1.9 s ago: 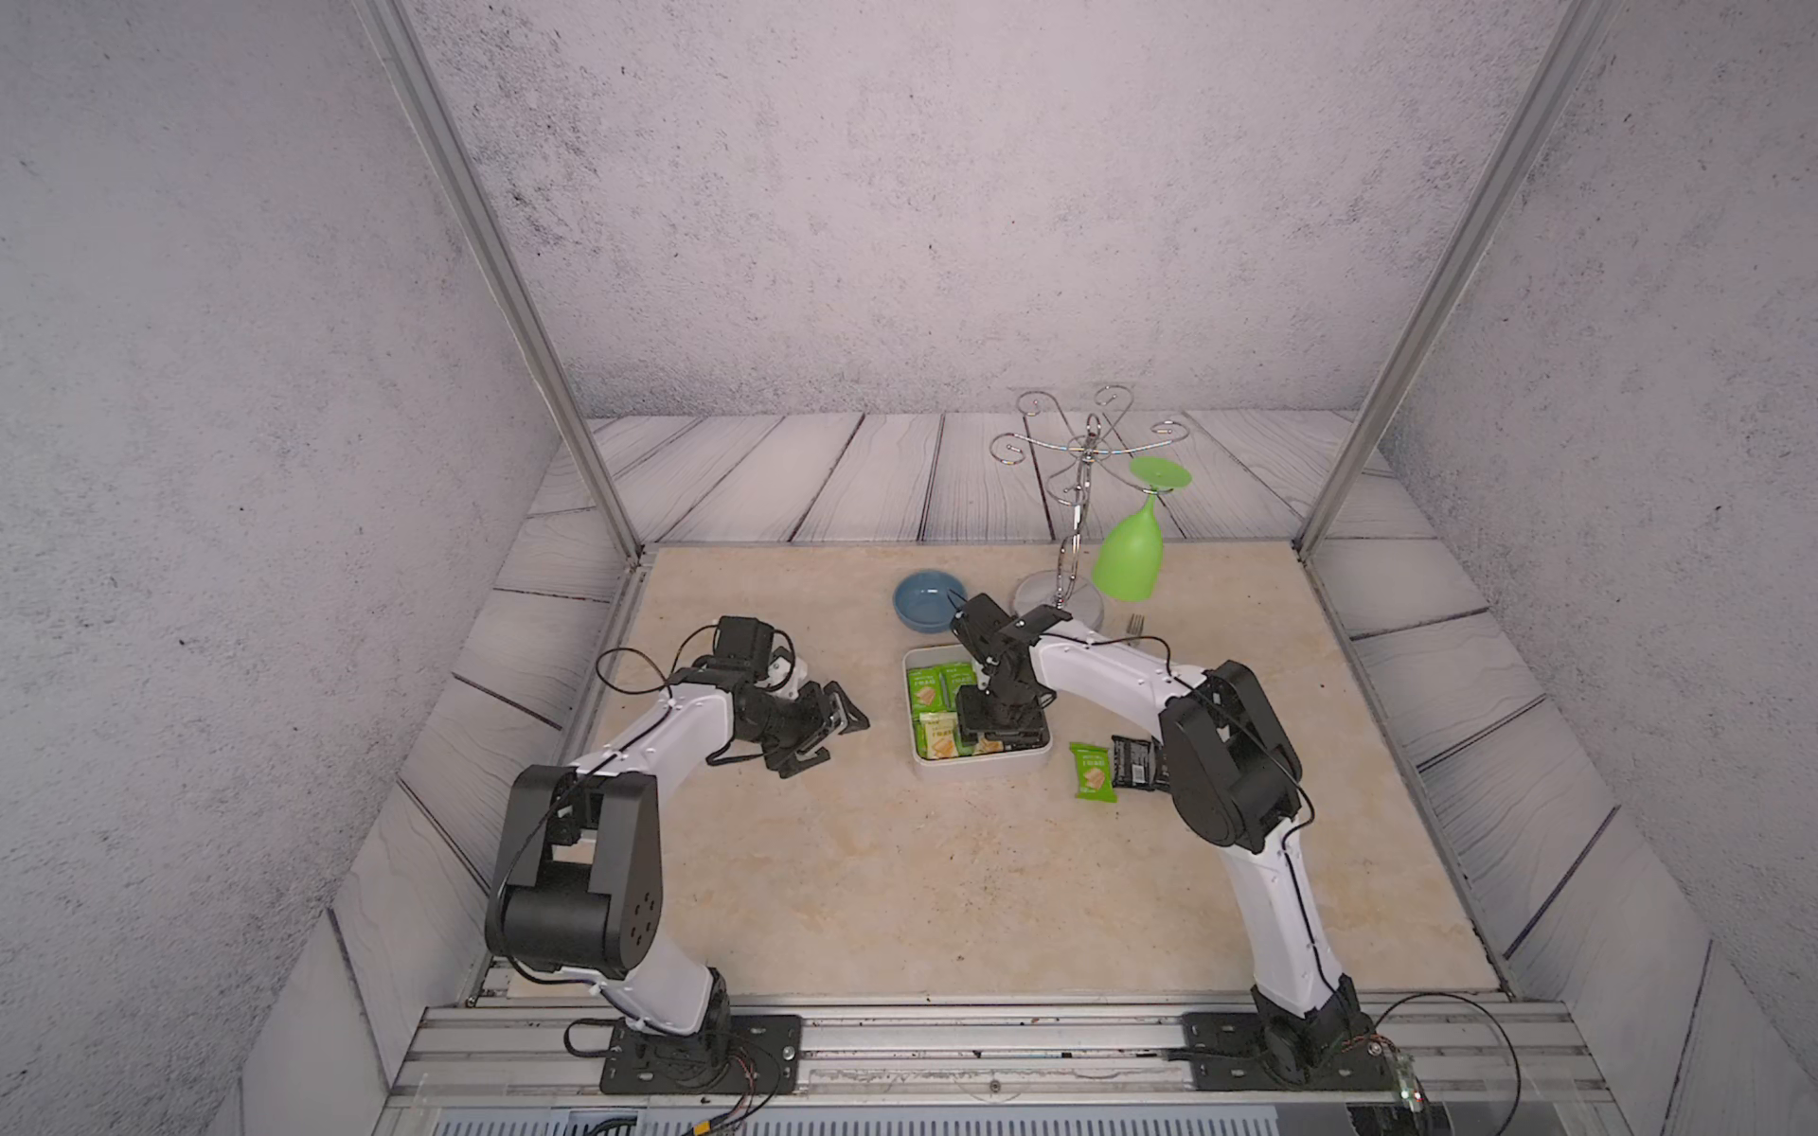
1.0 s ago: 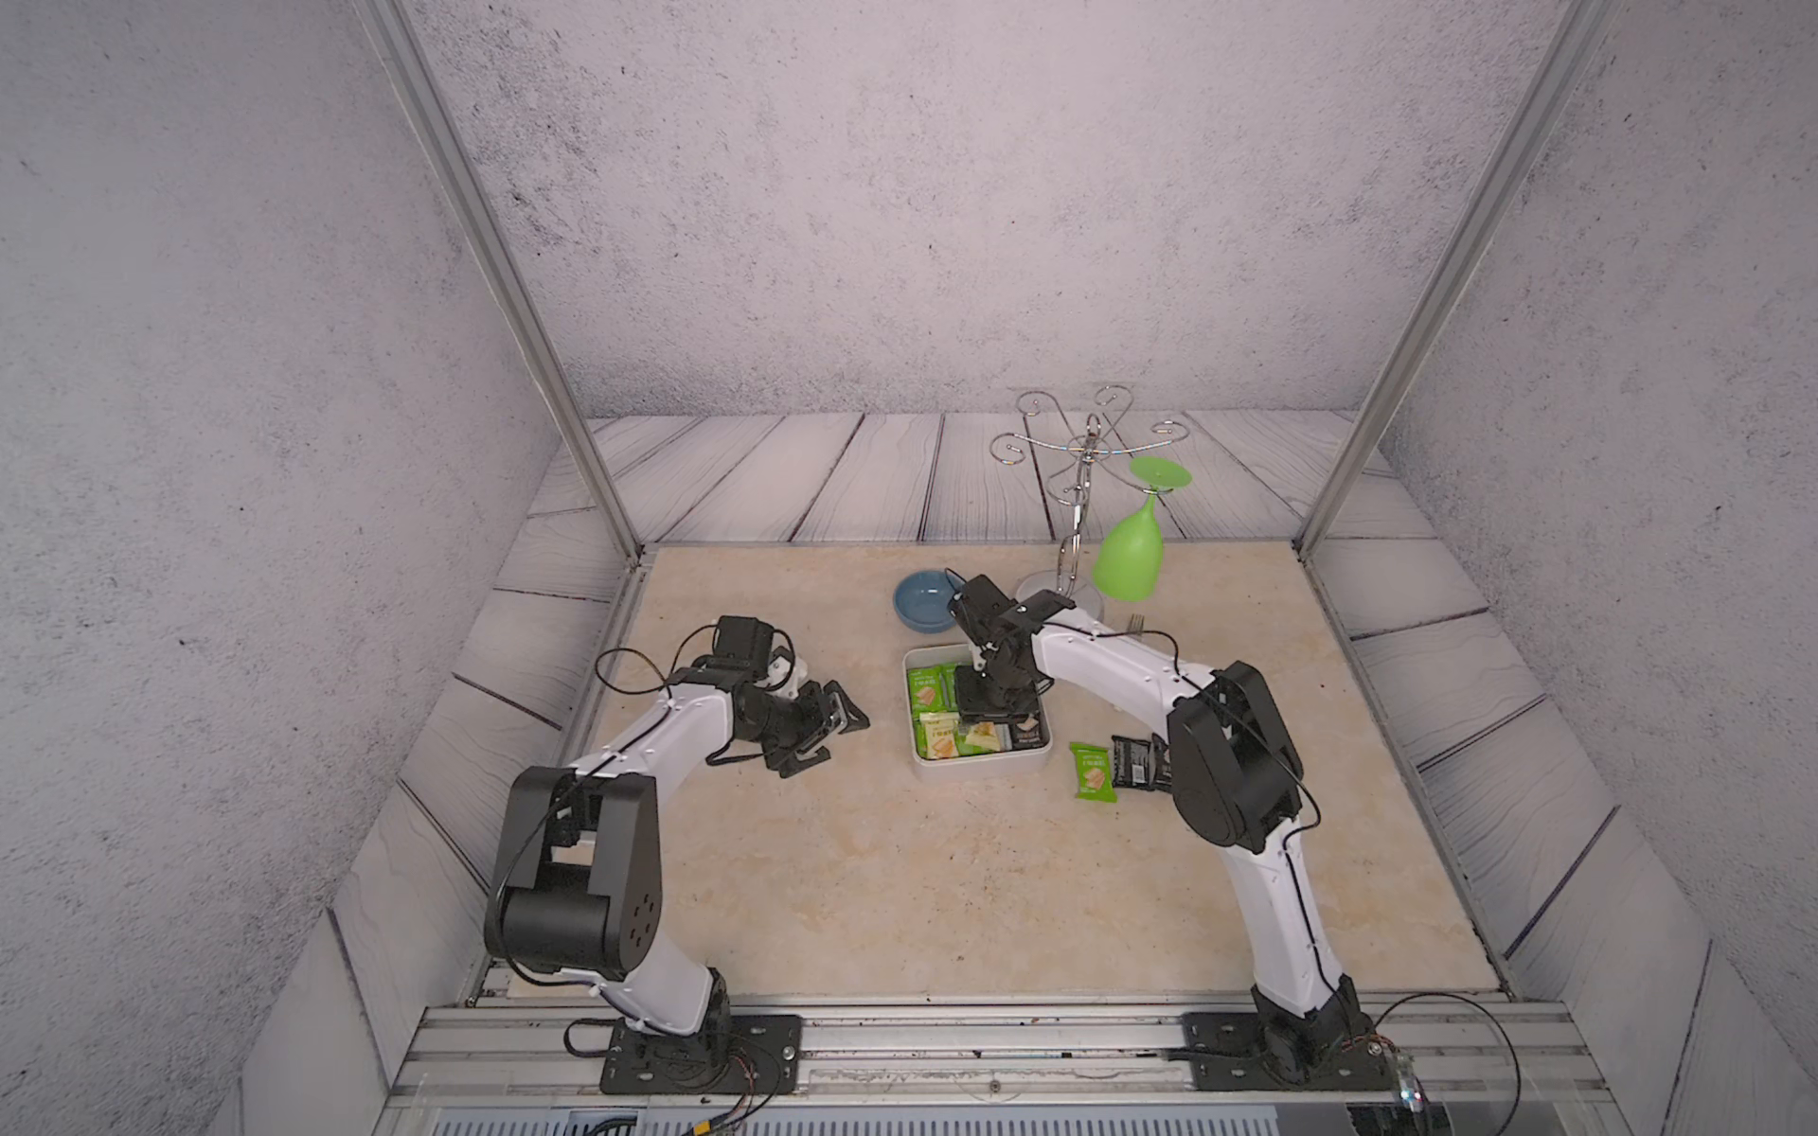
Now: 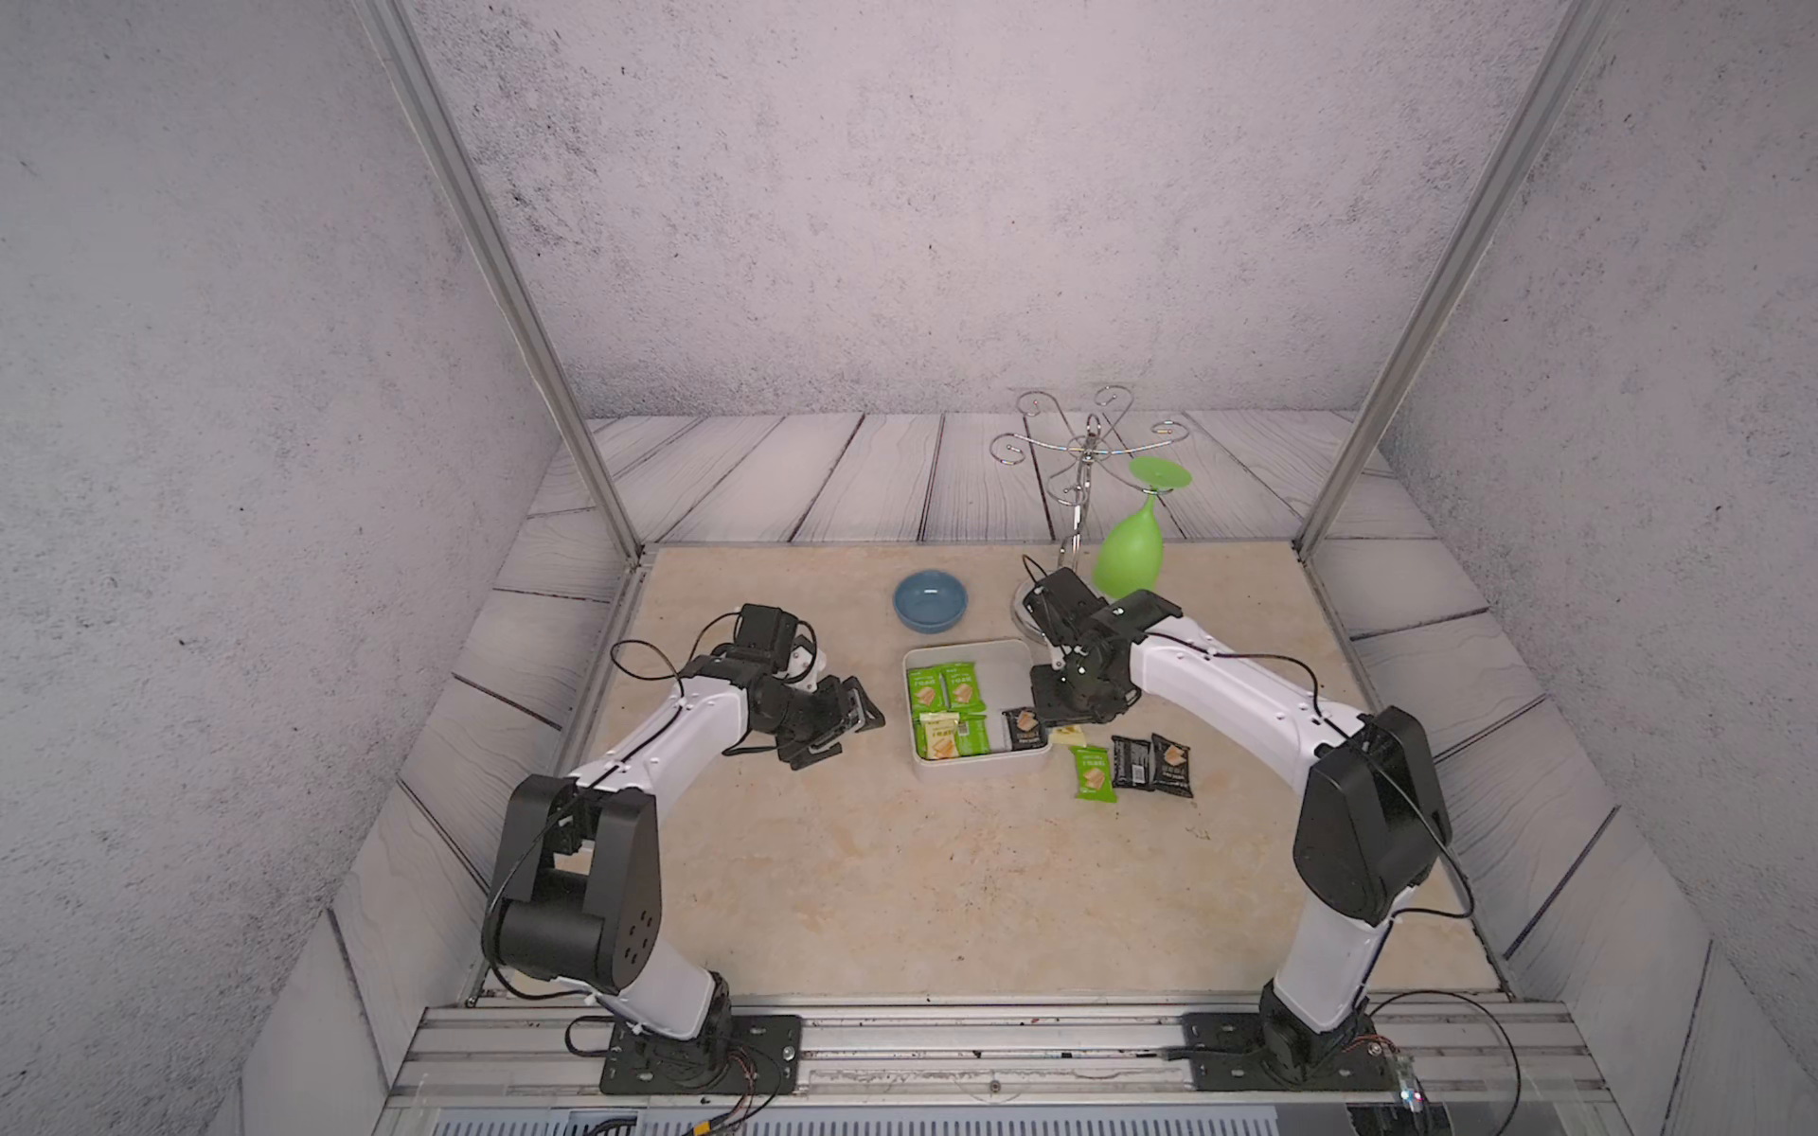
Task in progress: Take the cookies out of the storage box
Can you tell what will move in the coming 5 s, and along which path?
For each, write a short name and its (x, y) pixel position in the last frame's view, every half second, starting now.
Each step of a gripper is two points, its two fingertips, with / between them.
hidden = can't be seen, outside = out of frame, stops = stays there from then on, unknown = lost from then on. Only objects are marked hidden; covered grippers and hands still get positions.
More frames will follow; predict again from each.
pale yellow cookie packet: (1065, 724) (1126, 744) (1186, 764) (1210, 771) (1210, 770) (1210, 770) (1210, 770) hidden hidden hidden hidden
robot's right gripper: (1047, 715)/(1075, 712) (1155, 750)/(1184, 752) (1199, 757)/(1228, 761) (1194, 767)/(1232, 772) (1176, 725)/(1218, 734) (1040, 700)/(1078, 704) (994, 702)/(1031, 704) (993, 716)/(1030, 717) (972, 699)/(1008, 701) (984, 707)/(1024, 703) (986, 714)/(1026, 707)

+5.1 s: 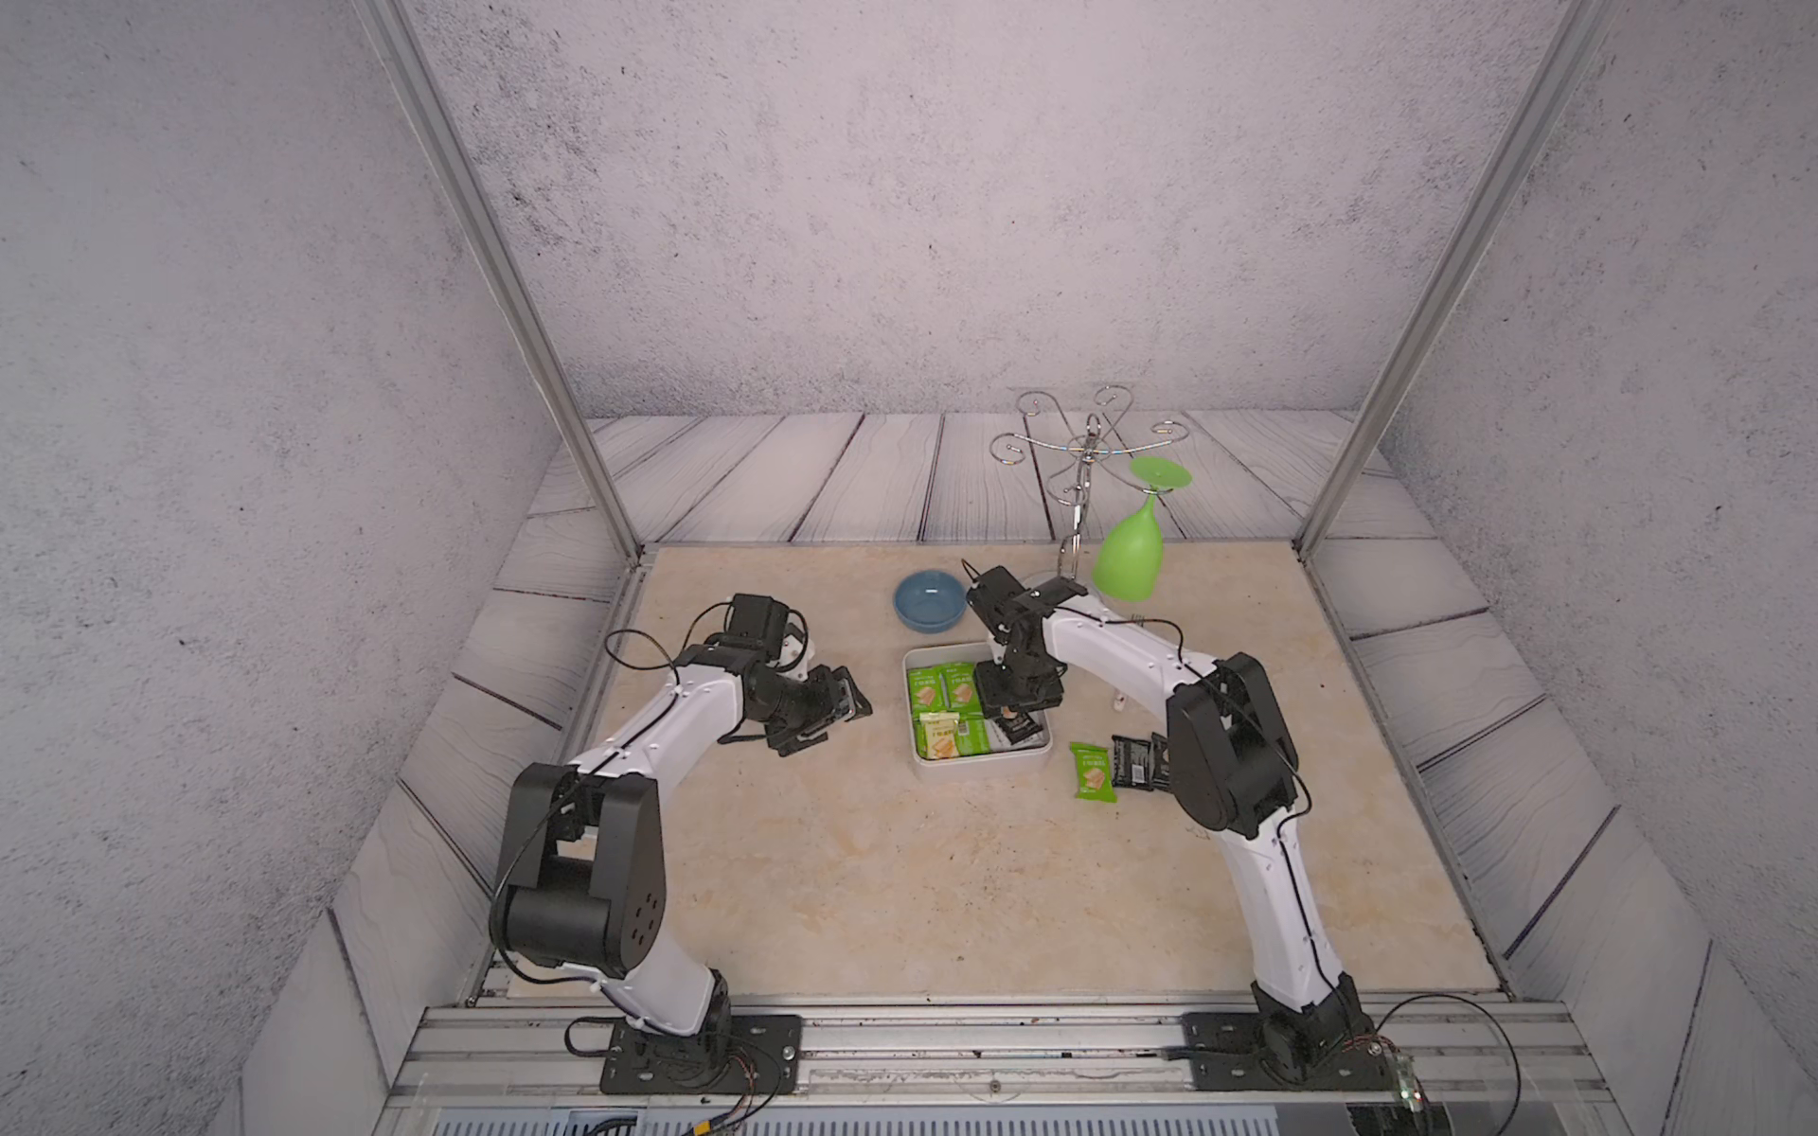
black cookie packet: (1014, 721) (1014, 721) (1012, 719) (1005, 687) (1054, 687) (1170, 736) (1248, 771) stops
robot's right gripper: (986, 716)/(1025, 709) (990, 720)/(1024, 713) (994, 720)/(1022, 714) (987, 686)/(1014, 682) (1038, 683)/(1067, 680) (1155, 737)/(1184, 740) (1240, 761)/(1270, 772) (1240, 767)/(1277, 780) (1216, 728)/(1256, 746) (1073, 684)/(1110, 695) (991, 691)/(1027, 694)

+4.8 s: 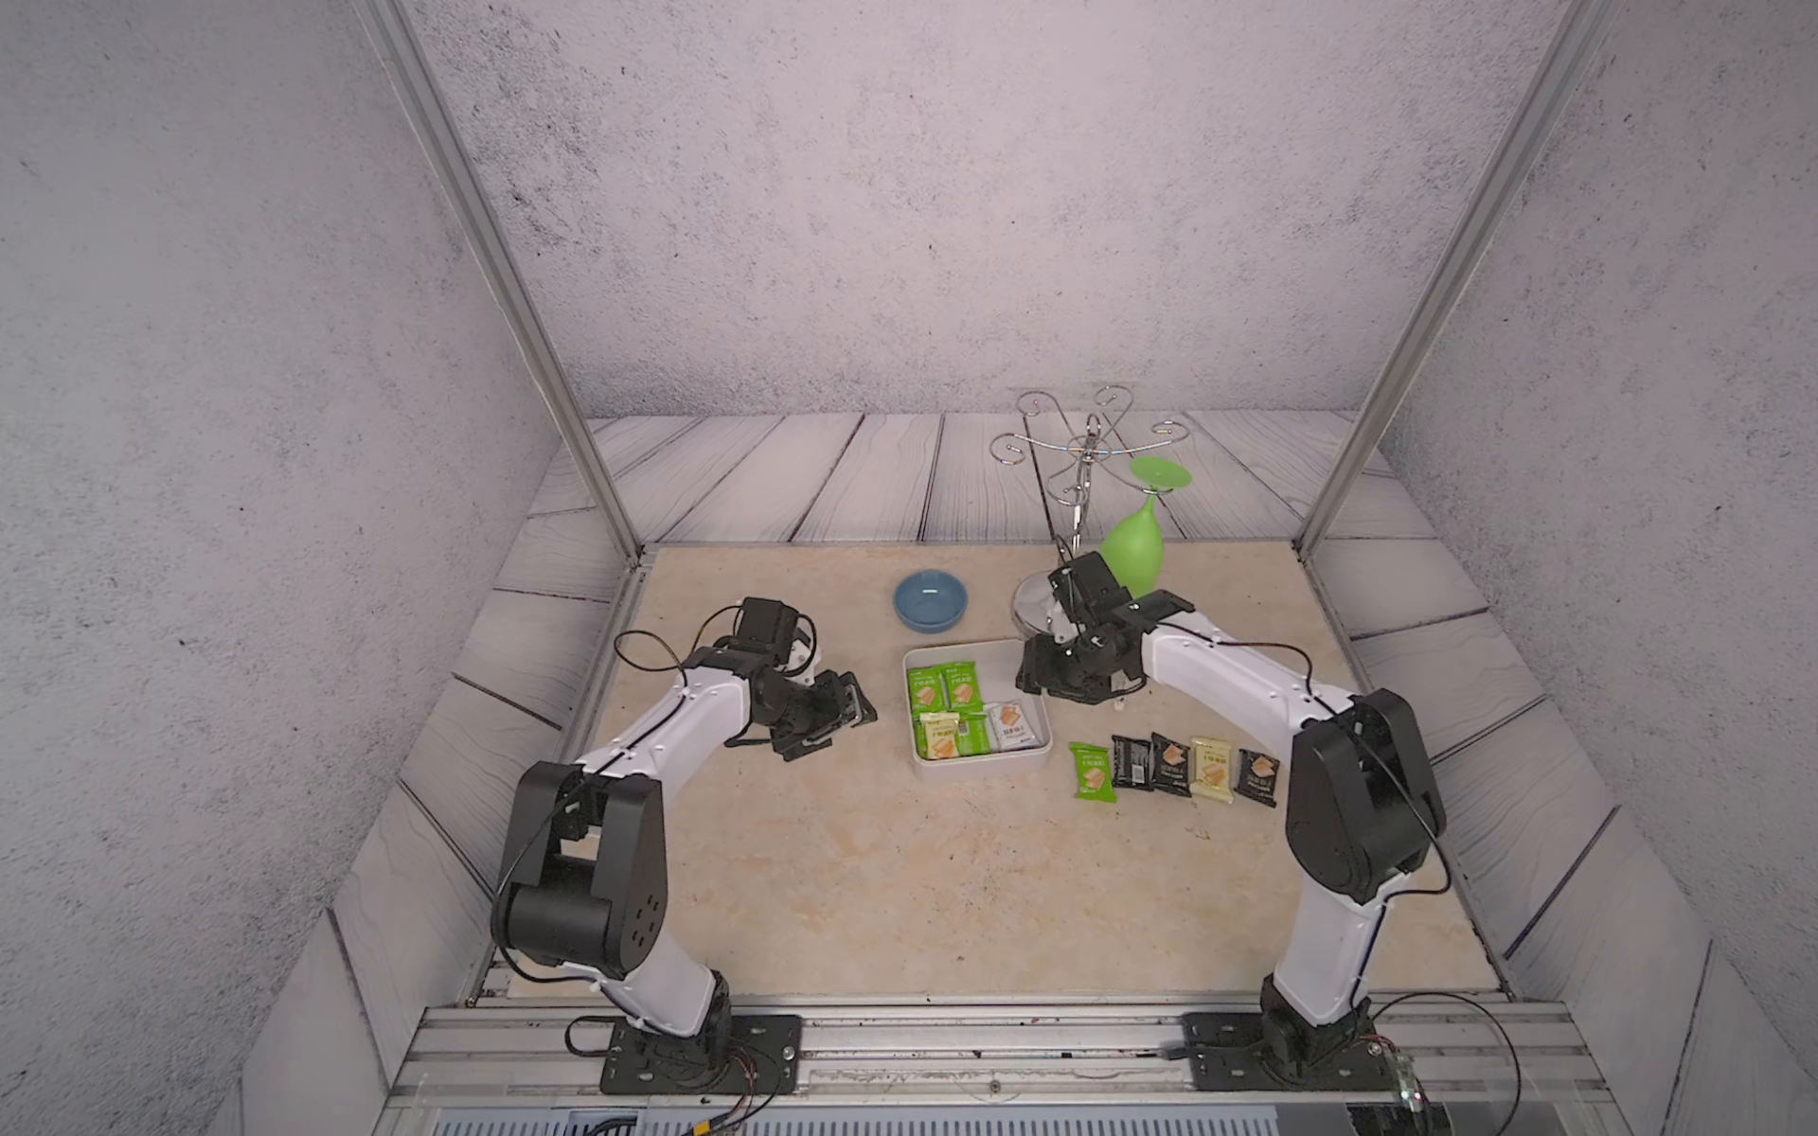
white cookie packet: (1008, 724) (1008, 724) (1010, 725) (1013, 726) (1012, 717) (1008, 701) (1038, 706) (1097, 776) (1117, 823) (1108, 835) (1108, 835)
robot's left gripper: (830, 740)/(875, 716) (797, 759)/(839, 728) (797, 759)/(838, 727) (795, 758)/(836, 726) (794, 758)/(835, 726) (794, 758)/(835, 725) (799, 751)/(839, 719) (832, 736)/(876, 711) (856, 740)/(902, 719) stops
robot's right gripper: (1017, 683)/(1053, 690) (981, 690)/(1018, 689) (988, 712)/(1025, 706) (987, 720)/(1023, 714) (993, 723)/(1024, 717) (986, 694)/(1015, 690) (1005, 677)/(1035, 673) (1082, 765)/(1116, 762) (1102, 825)/(1136, 826) (1087, 826)/(1126, 827) (1099, 754)/(1111, 753)

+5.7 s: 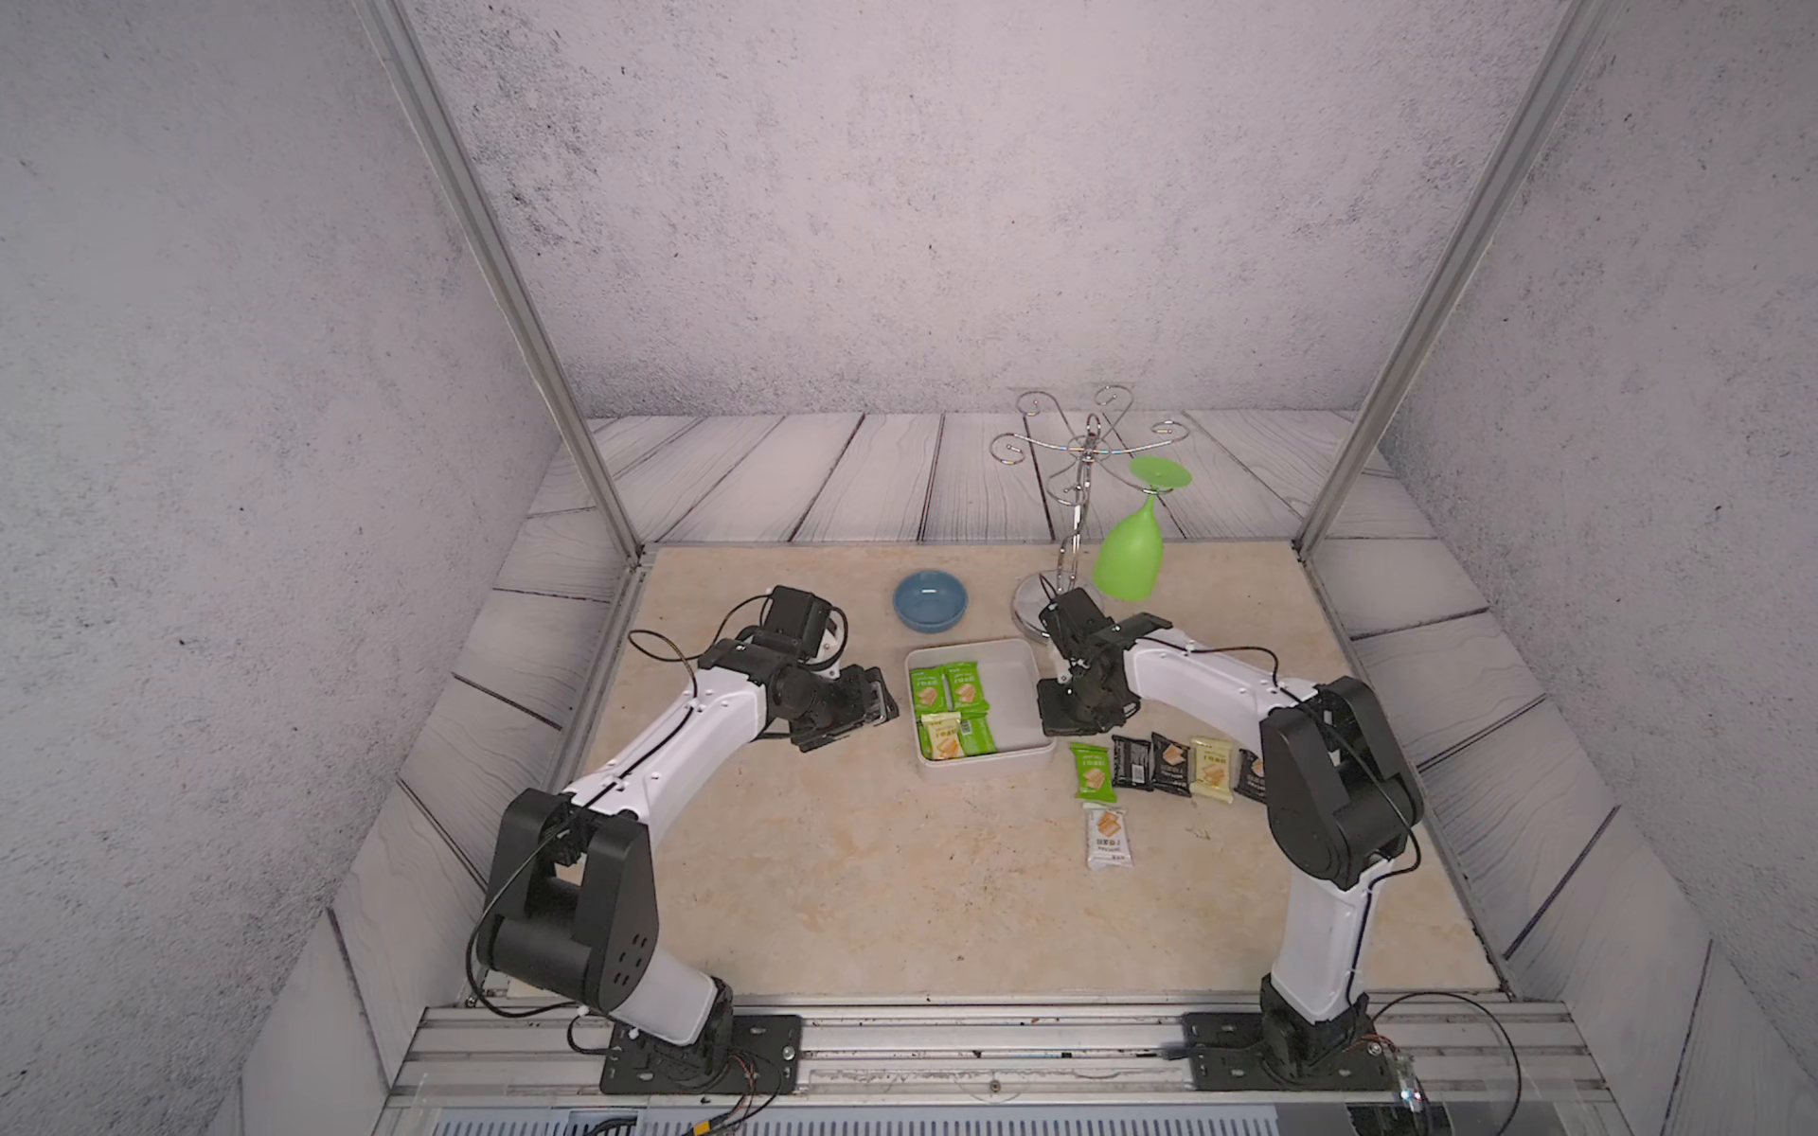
green cookie packet: (963, 687) (949, 694) (946, 698) (946, 699) (946, 699) (946, 699) (946, 699) (946, 699) (963, 682) (898, 684) (843, 697)
pale yellow cookie packet: (943, 736) (914, 736) stops
robot's left gripper: (849, 731)/(897, 712) (879, 696)/(930, 683) (914, 675)/(967, 668) (927, 679)/(971, 681) (931, 692)/(972, 696) (932, 693)/(972, 696) (934, 696)/(972, 699) (937, 696)/(966, 699) (951, 675)/(982, 676) (894, 686)/(927, 687) (812, 696)/(845, 693)
robot's right gripper: (1060, 727)/(1061, 727) (1022, 761)/(1023, 761) (1049, 738)/(1051, 738) (1101, 733)/(1103, 733) (1112, 730)/(1114, 731) (1117, 726)/(1119, 727) (1120, 725)/(1123, 725) (1121, 724)/(1124, 725) (1123, 725)/(1125, 725) (1096, 735)/(1098, 736) (1093, 737)/(1096, 737)

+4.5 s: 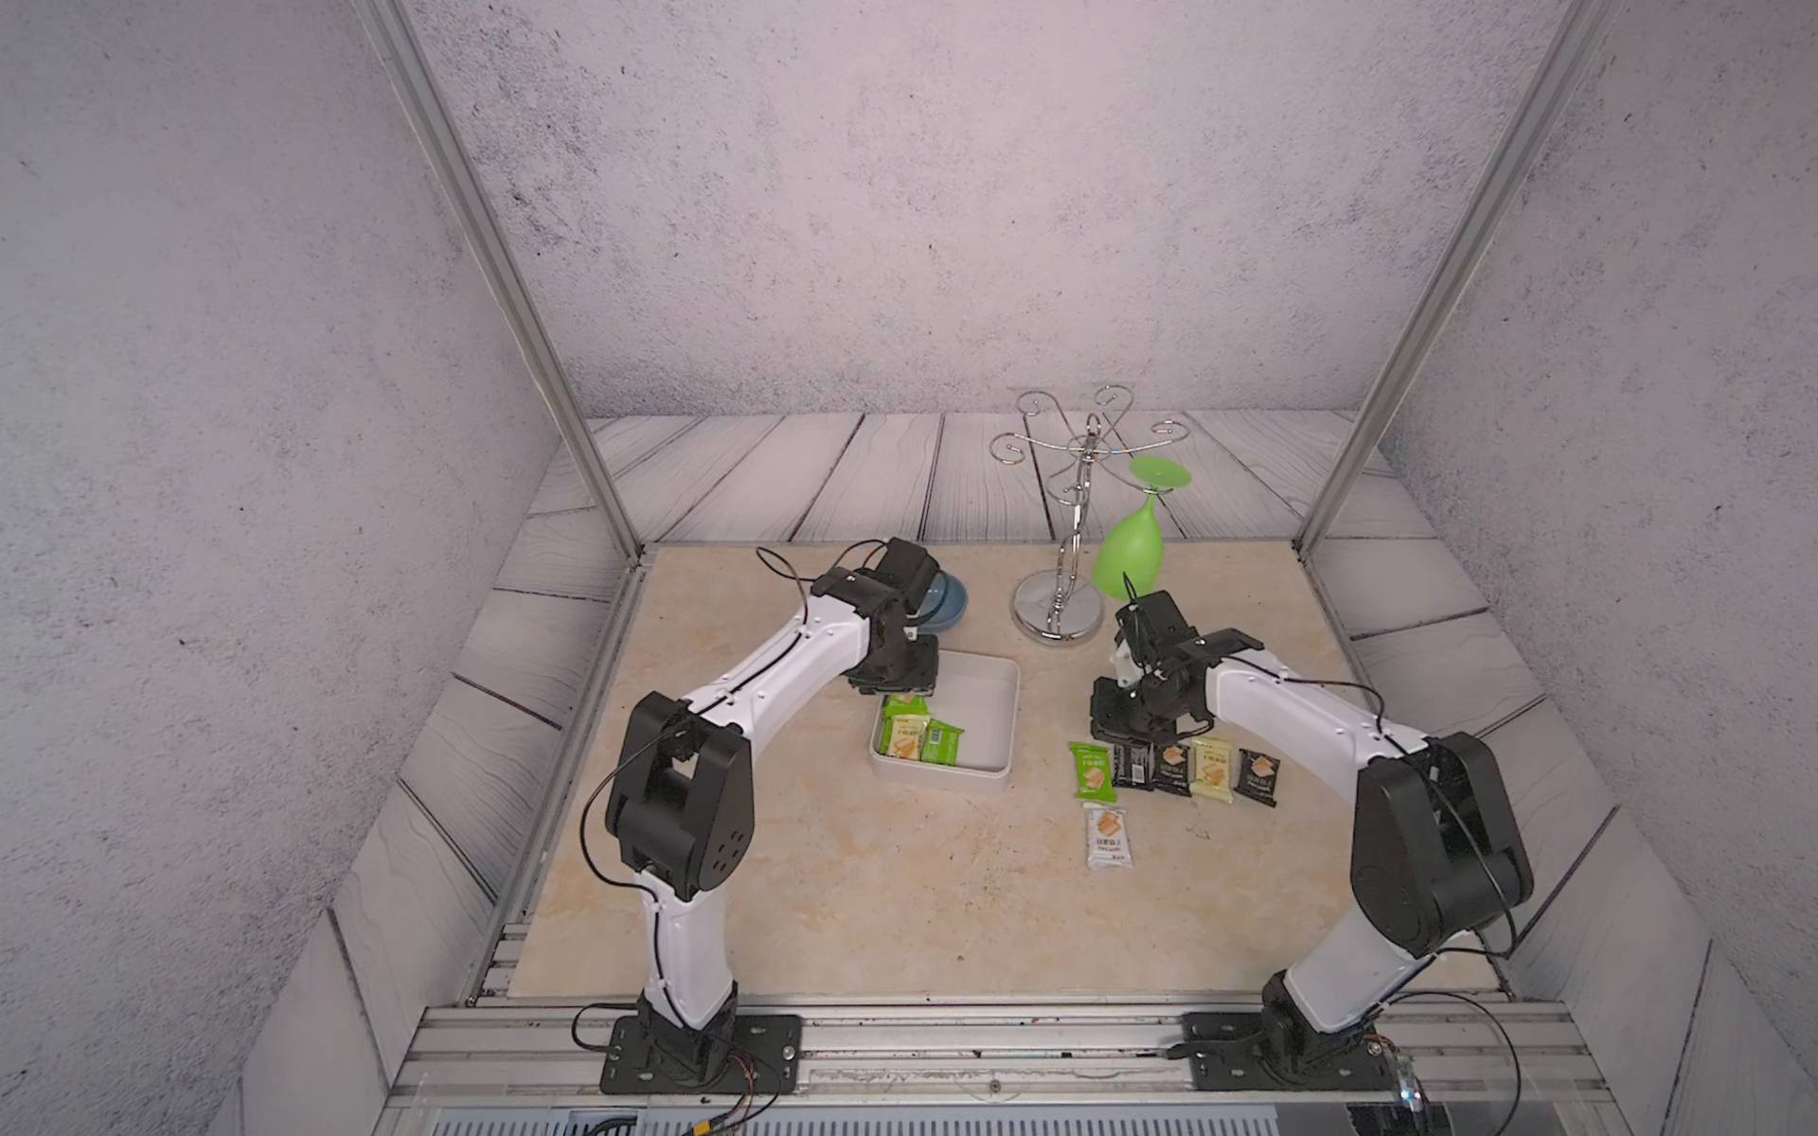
green cookie packet: (898, 684) (843, 697) (818, 707) (815, 710) (815, 710) hidden hidden hidden hidden hidden hidden
robot's left gripper: (894, 686)/(927, 687) (812, 696)/(845, 693) (799, 708)/(830, 705) (798, 713)/(835, 710) (795, 693)/(843, 687) (873, 713)/(922, 708) (921, 746)/(969, 744) (923, 745)/(970, 746) stops

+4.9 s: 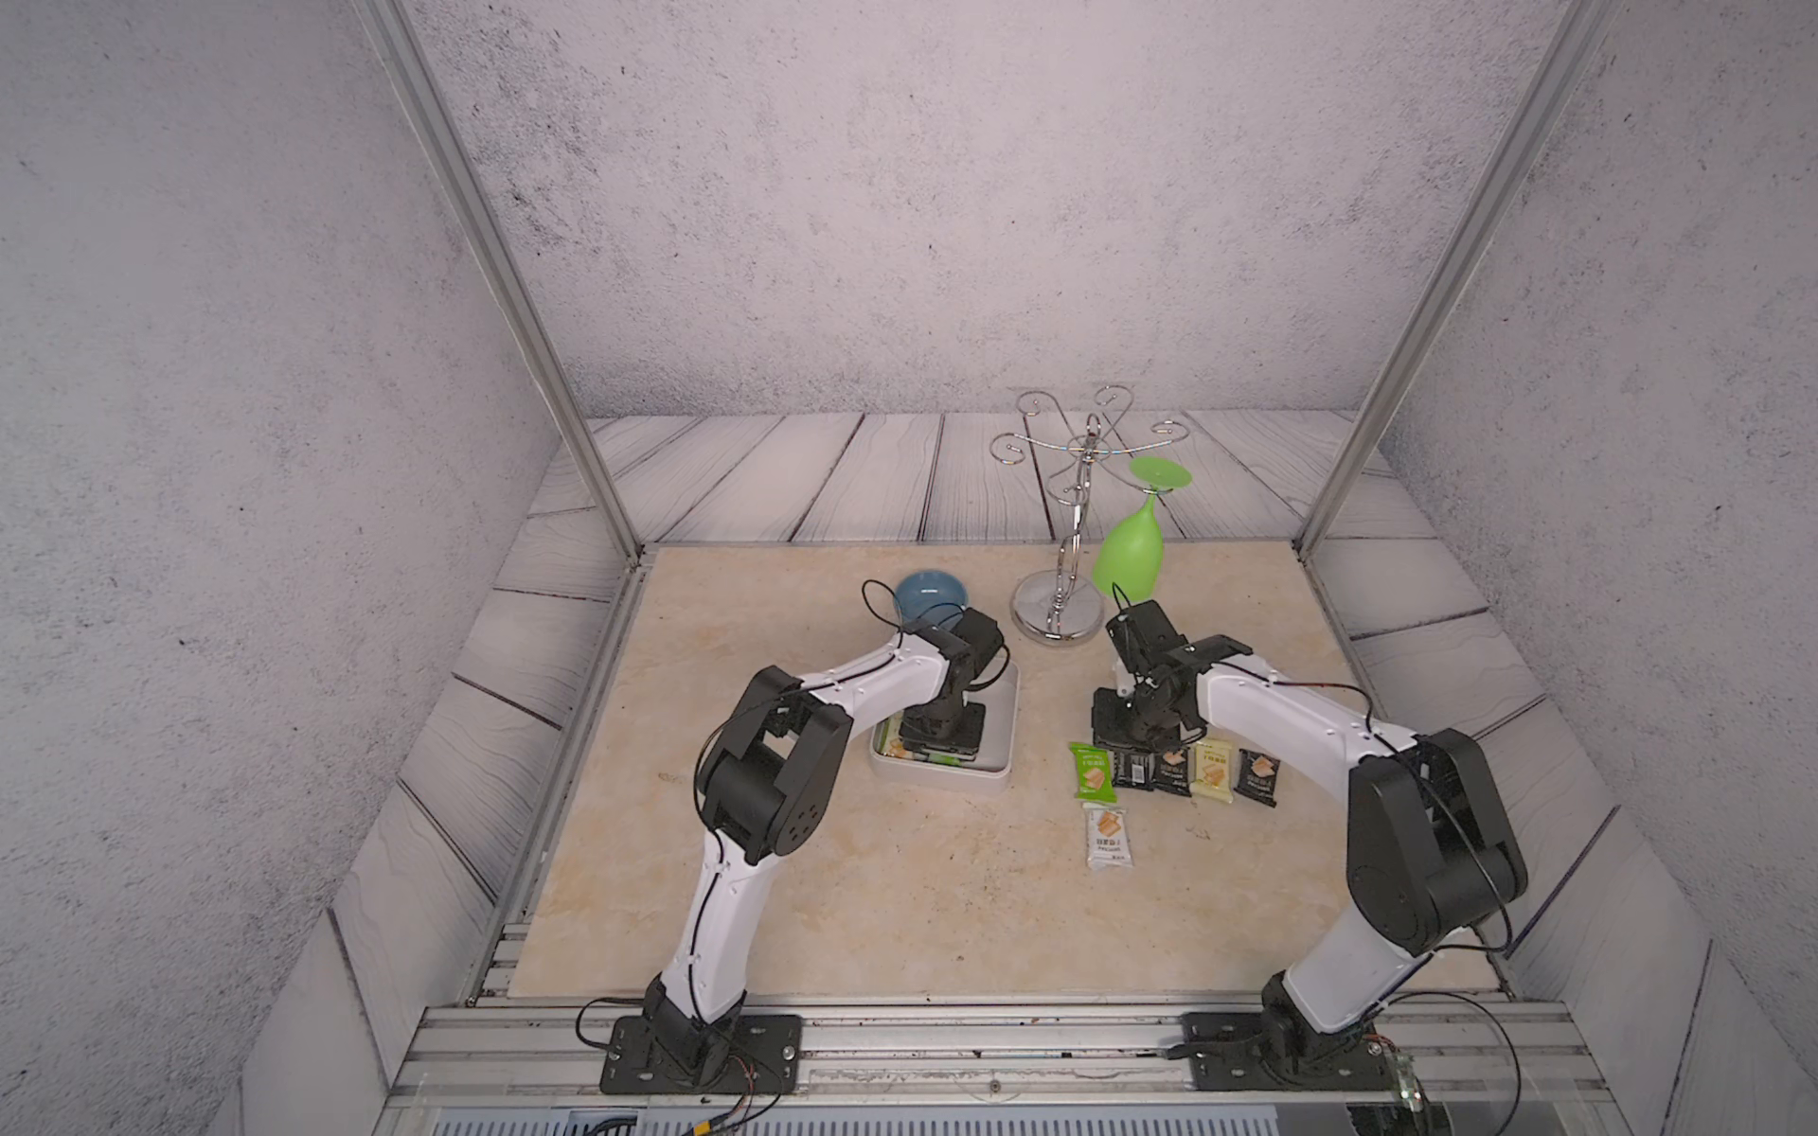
green cookie packet: (949, 741) (958, 725) (953, 711) (887, 718) (819, 786) stops
robot's left gripper: (933, 753)/(966, 759) (943, 738)/(975, 743) (948, 700)/(980, 704) (869, 699)/(903, 698) (807, 756)/(842, 751) (811, 745)/(846, 741) (835, 702)/(884, 695) (885, 707)/(934, 708) (891, 721)/(939, 726) (885, 729)/(932, 737) (886, 734)/(930, 742)
robot's right gripper: (1107, 743)/(1110, 744) (1108, 744)/(1111, 745) (1108, 733)/(1111, 733) (1093, 706)/(1095, 706) (1069, 688)/(1071, 688) (1068, 682)/(1070, 683) (1073, 693)/(1077, 693) (1090, 715)/(1095, 715) (1101, 716)/(1105, 717) stops

